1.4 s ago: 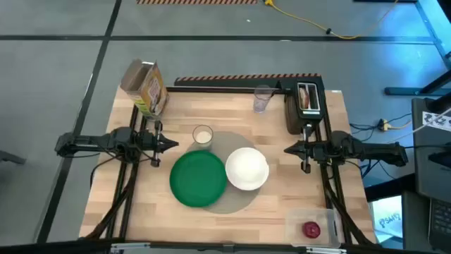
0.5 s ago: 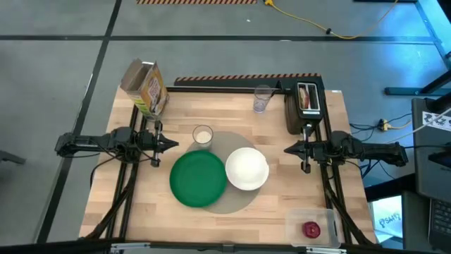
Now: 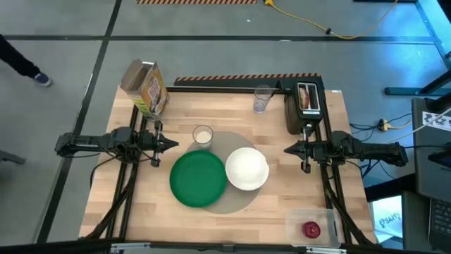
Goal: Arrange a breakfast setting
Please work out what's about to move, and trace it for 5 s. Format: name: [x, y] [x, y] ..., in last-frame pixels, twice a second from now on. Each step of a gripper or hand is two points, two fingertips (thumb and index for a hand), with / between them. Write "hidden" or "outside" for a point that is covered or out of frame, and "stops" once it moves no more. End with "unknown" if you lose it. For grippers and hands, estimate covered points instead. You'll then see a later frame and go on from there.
robot's left gripper: [179, 144]/[179, 144] [179, 143]/[179, 143] [172, 135]/[172, 135] [171, 117]/[171, 117] [165, 96]/[165, 96] [138, 73]/[141, 75] [141, 72]/[151, 79] [143, 73]/[152, 78] [141, 78]/[148, 82] [144, 82]/[151, 86] [145, 85]/[150, 87]
robot's right gripper: [284, 152]/[284, 152] [284, 152]/[284, 152] [285, 147]/[285, 147] [284, 142]/[284, 142] stops

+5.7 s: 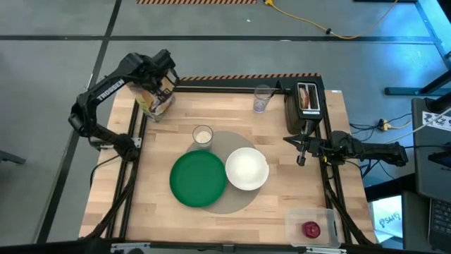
cereal box: [151, 91] [170, 91] [189, 92] [207, 92] [220, 91] [233, 95] [238, 97] [241, 99] [244, 102] [244, 105] [244, 108]
human hand: outside outside outside [37, 24]/[48, 25] [43, 72]/[53, 74] [58, 106]/[69, 106] [46, 199]/[56, 201] [47, 237]/[55, 235] outside outside outside
robot's left gripper: [153, 88]/[153, 88] [172, 89]/[172, 89] [190, 94]/[190, 94] [198, 94]/[198, 94] [209, 93]/[209, 93] [218, 96]/[218, 96] [221, 99]/[221, 99] [223, 101]/[223, 101] [225, 103]/[225, 103] [225, 103]/[225, 103] [225, 110]/[225, 110]
robot's right gripper: [283, 139]/[283, 139] [284, 139]/[284, 139] [284, 138]/[284, 138] [285, 136]/[285, 136] [285, 134]/[288, 127] [285, 136]/[290, 122] [286, 134]/[294, 118] [284, 133]/[293, 114] [284, 135]/[290, 116] [273, 132]/[279, 112] [272, 127]/[280, 108]

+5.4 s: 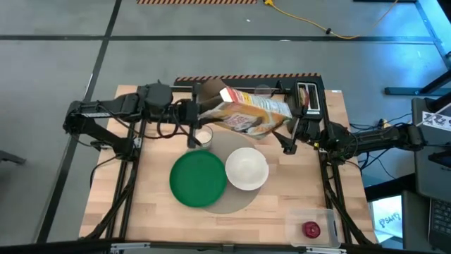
cereal box: [244, 110] [243, 112] [243, 114] [244, 116] [243, 115] [243, 113] [246, 115] [259, 119] [282, 127] [300, 136] [299, 150]
robot's left gripper: [223, 119]/[223, 119] [221, 121]/[221, 121] [221, 128]/[221, 128] [222, 128]/[222, 128] [223, 123]/[223, 123] [224, 124]/[224, 124] [224, 123]/[224, 123] [215, 118]/[215, 124] [211, 129]/[210, 139] [213, 143]/[212, 151] [217, 158]/[216, 165]
robot's right gripper: [273, 130]/[279, 109] [272, 129]/[279, 109] [273, 137]/[276, 116] [269, 138]/[268, 115] [264, 138]/[265, 114] [265, 134]/[267, 111] [266, 130]/[268, 116] [286, 132]/[286, 118] [311, 135]/[311, 121] [322, 145]/[319, 131] [321, 153]/[317, 141]

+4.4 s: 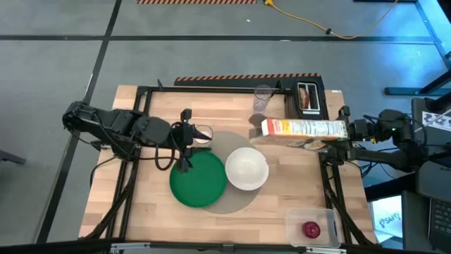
cereal box: [300, 133] [300, 148] [298, 151] [293, 152] [289, 153] [287, 151] [288, 152] [290, 153] [289, 152] [286, 149] [284, 146]
robot's left gripper: [212, 140]/[211, 148] [217, 154]/[217, 161] [221, 163]/[221, 169] [222, 162]/[222, 169] [222, 162]/[222, 169] [222, 162]/[222, 169] [222, 162]/[222, 169] [222, 162]/[222, 169] [222, 160]/[223, 167] [224, 153]/[224, 160] [228, 140]/[230, 153]
robot's right gripper: [321, 141]/[319, 128] [321, 152]/[317, 139] [321, 154]/[317, 142] [314, 155]/[311, 143] [311, 155]/[307, 143] [308, 153]/[304, 141] [308, 153]/[304, 141] [314, 155]/[309, 143] [310, 158]/[305, 145] [315, 153]/[310, 139] [311, 148]/[308, 134]

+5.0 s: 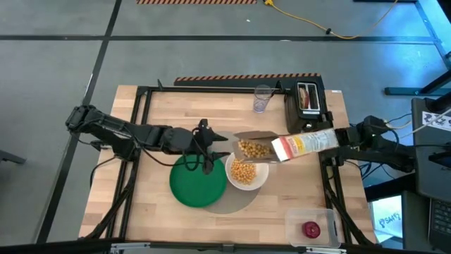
cereal box: [284, 146] [281, 140] [278, 134] [274, 132] [261, 132] [256, 132] [254, 128] [253, 125] [247, 122] [221, 104] [190, 86]
robot's left gripper: [228, 140]/[230, 153] [230, 134]/[232, 151] [235, 130]/[238, 153] [245, 125]/[249, 151] [244, 120]/[247, 146] [243, 118]/[247, 144] [243, 118]/[247, 141] [244, 123]/[246, 138] [238, 116]/[242, 129] [213, 97]/[219, 109] [181, 80]/[191, 89]
robot's right gripper: [311, 148]/[308, 134] [313, 146]/[310, 131] [304, 141]/[303, 126] [301, 138]/[300, 122] [289, 138]/[288, 123] [282, 138]/[281, 123] [281, 137]/[280, 121] [280, 135]/[279, 120] [279, 138]/[278, 116] [275, 138]/[276, 116] [269, 142]/[268, 120]

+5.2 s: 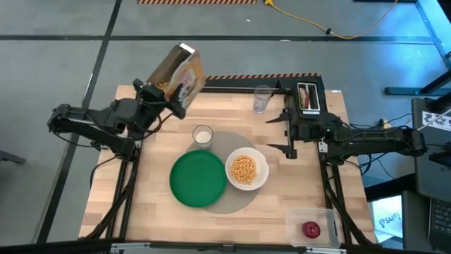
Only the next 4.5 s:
cereal box: [176, 78] [166, 76] [158, 81] [158, 88] [155, 91] [154, 91] stops
robot's left gripper: [171, 76]/[182, 83] [162, 76]/[172, 80] [152, 78]/[163, 81] [154, 87]/[164, 89] [151, 91]/[161, 93] [150, 91]/[161, 93] [149, 90]/[163, 93] [147, 85]/[161, 87] [143, 76]/[157, 79] [157, 72]/[168, 79]

